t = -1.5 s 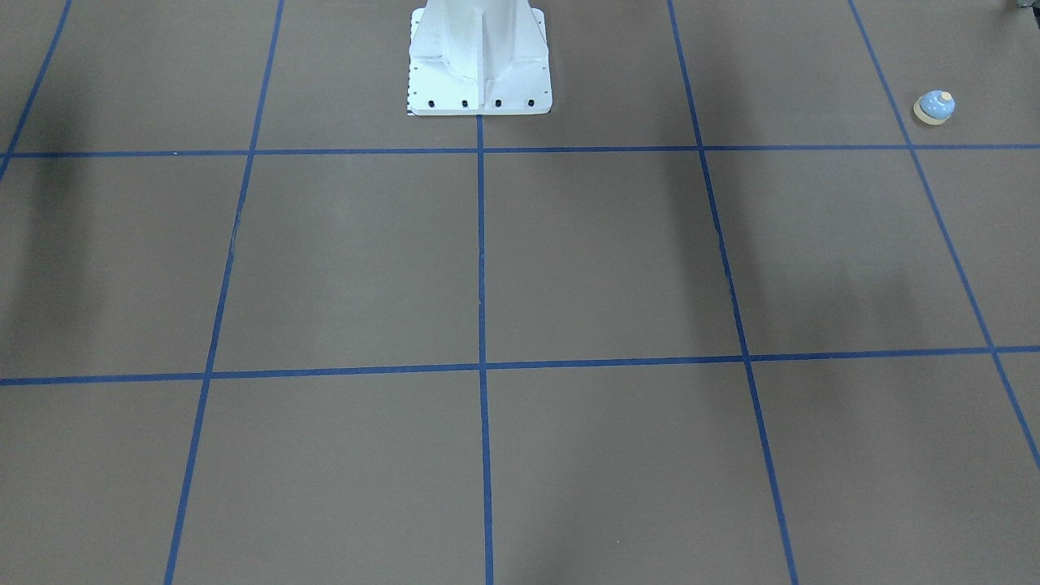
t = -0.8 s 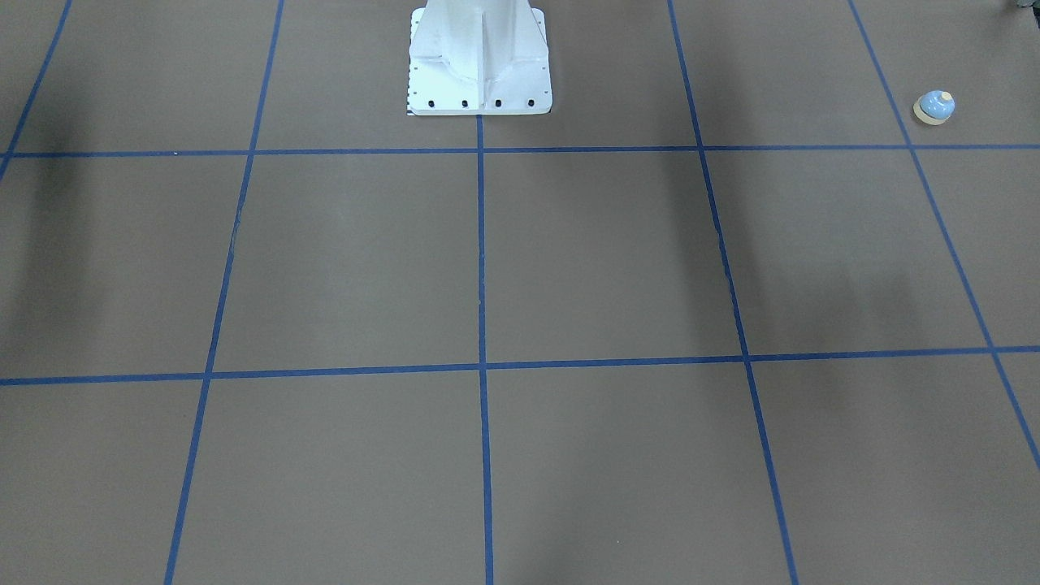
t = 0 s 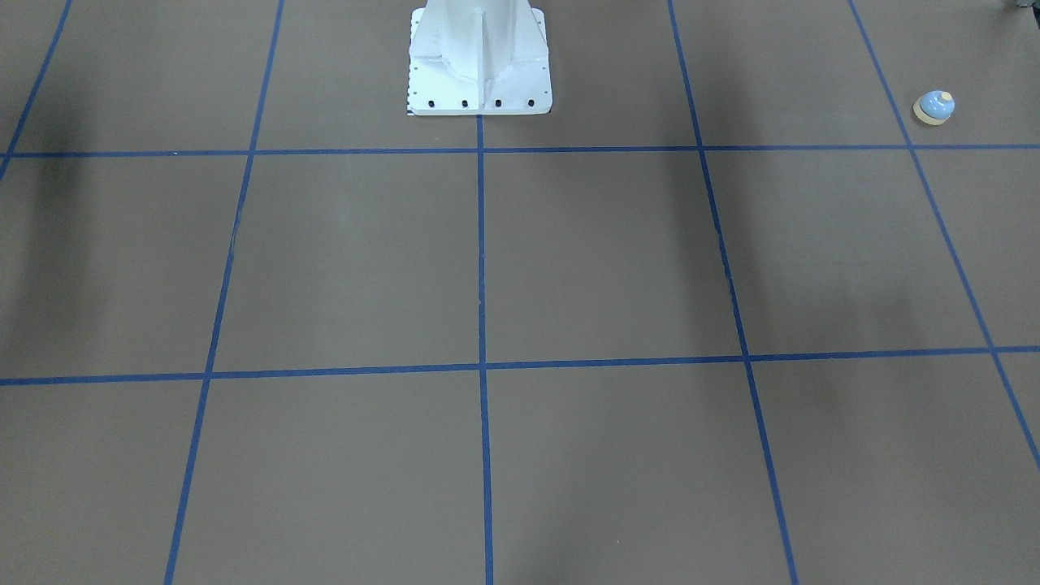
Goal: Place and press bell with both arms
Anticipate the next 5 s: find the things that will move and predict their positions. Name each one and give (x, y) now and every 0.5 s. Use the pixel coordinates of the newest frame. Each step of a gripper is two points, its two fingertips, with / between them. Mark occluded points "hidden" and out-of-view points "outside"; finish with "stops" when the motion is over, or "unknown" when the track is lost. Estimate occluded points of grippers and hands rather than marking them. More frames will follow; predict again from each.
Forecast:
robot's left gripper: outside outside outside/(991, 145) (1007, 132)/(957, 124) (989, 123)/(942, 115) (973, 118)/(928, 108) (963, 115)/(919, 105) (962, 113)/(919, 103) stops

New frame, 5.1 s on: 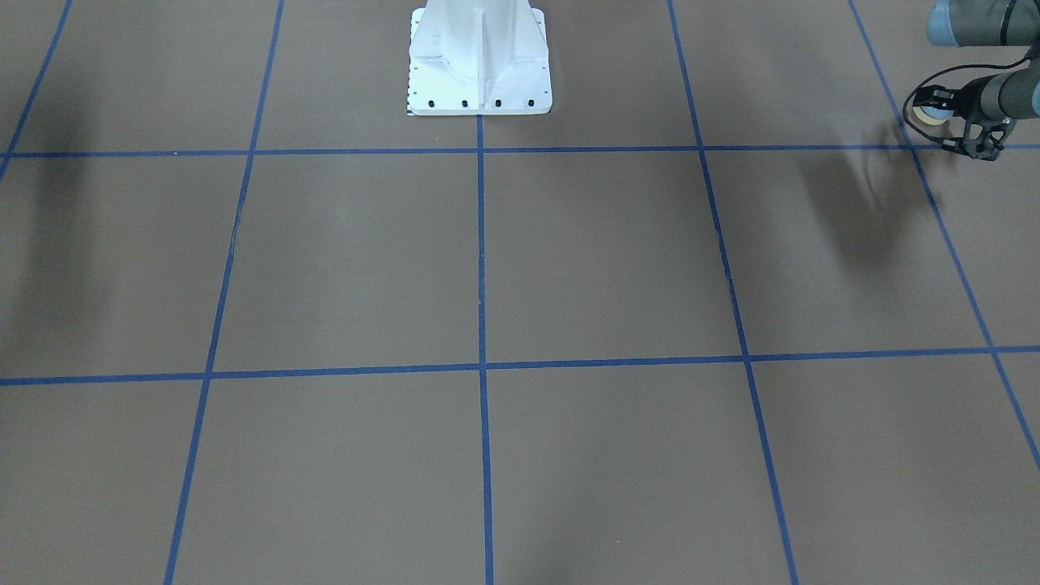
small blue bell: (933, 107) (933, 107) (933, 107) (931, 130) (929, 155) (926, 181) hidden hidden hidden hidden hidden
robot's left gripper: (954, 112)/(917, 103) (953, 113)/(918, 104) (948, 113)/(918, 105) (945, 102)/(915, 91) (948, 122)/(916, 111) (947, 179)/(910, 170) (901, 232)/(859, 226) (750, 265)/(708, 266) (595, 294)/(555, 299) (533, 304)/(494, 309) (514, 307)/(476, 310)

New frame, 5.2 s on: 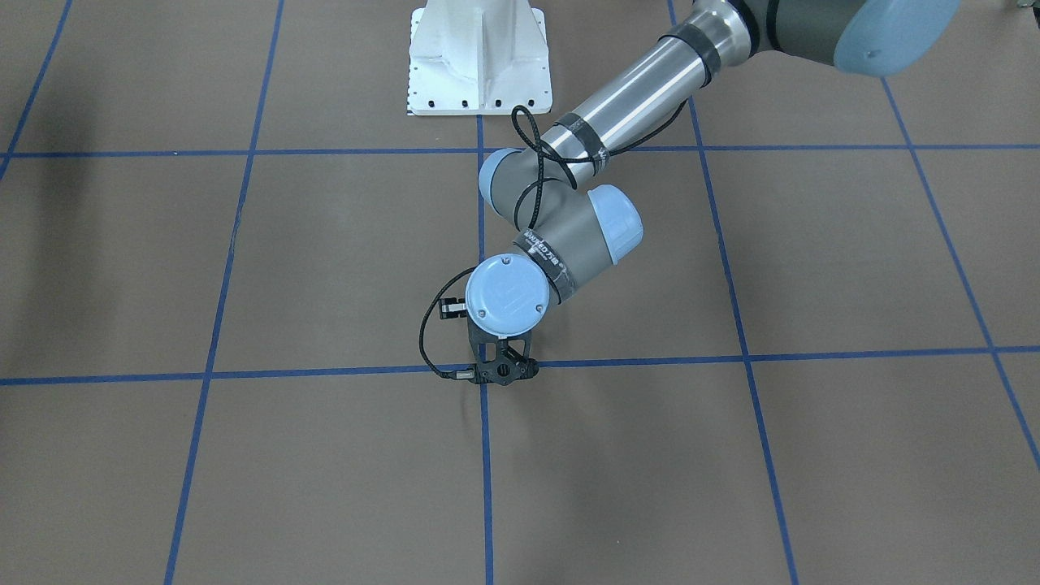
robot's left gripper: (509, 305)/(469, 309) (508, 305)/(451, 310) (525, 314)/(462, 320) (635, 310)/(568, 311) (827, 306)/(760, 296) (988, 265)/(919, 251) outside/(984, 191) outside/(1015, 163) outside/(1034, 156) stops
robot's right gripper: outside outside outside (18, 230)/outside (221, 247)/(146, 265) (368, 251)/(297, 265) (464, 271)/(394, 278) (530, 289)/(467, 293) (503, 313)/(490, 314) (494, 315)/(494, 315) (491, 314)/(491, 314)

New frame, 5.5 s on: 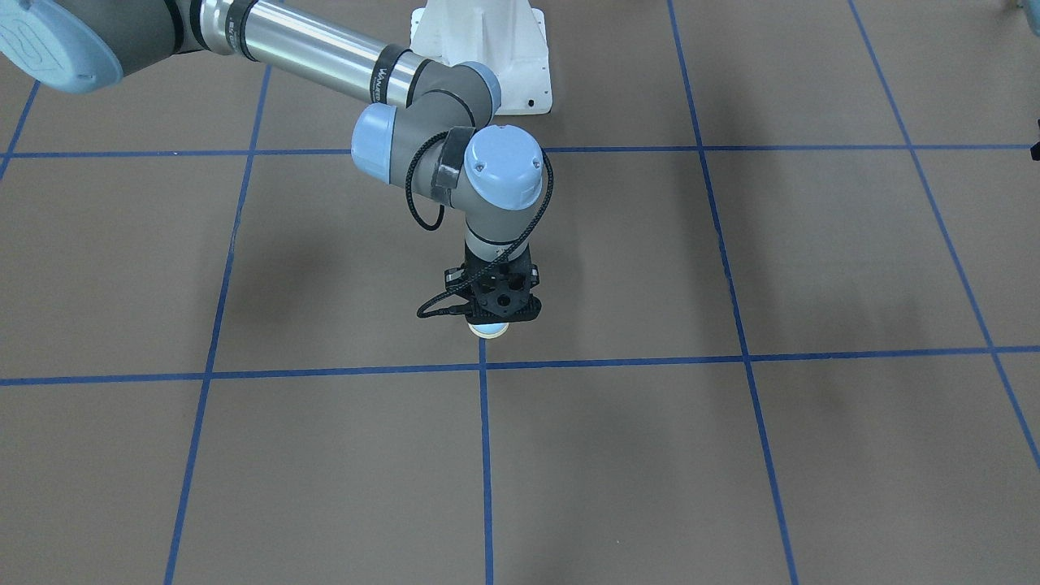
robot's left gripper: outside/(1035, 157) outside/(1035, 157) outside/(1034, 157) outside/(1034, 156) outside/(1037, 157) outside outside outside stops
robot's right gripper: (492, 311)/(492, 311) (494, 310)/(494, 310) (502, 308)/(502, 308) (463, 333)/(439, 334) (321, 349)/(239, 360) (58, 352)/outside outside outside outside outside outside

